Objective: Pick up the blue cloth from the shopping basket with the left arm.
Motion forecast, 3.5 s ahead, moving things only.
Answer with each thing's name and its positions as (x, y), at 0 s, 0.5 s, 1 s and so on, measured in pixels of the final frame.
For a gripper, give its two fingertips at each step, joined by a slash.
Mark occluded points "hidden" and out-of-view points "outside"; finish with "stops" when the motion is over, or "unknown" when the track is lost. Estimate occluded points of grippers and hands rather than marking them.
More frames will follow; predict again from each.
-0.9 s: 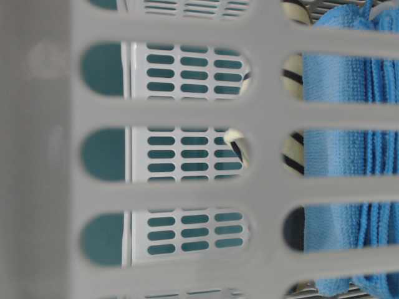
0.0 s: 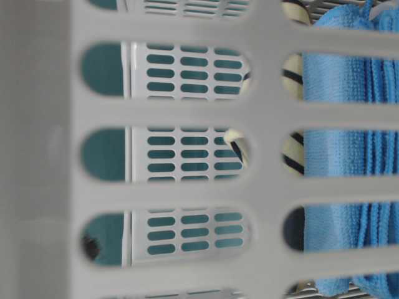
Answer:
blue cloth: (355, 151) (355, 151) (355, 151) (353, 153) (351, 155) (272, 155) (175, 153) (118, 153)
robot gripper: (99, 250)/(89, 239) (224, 205)/(207, 197) (348, 160)/(324, 155) (343, 163)/(328, 158) (338, 166)/(331, 161) outside outside outside

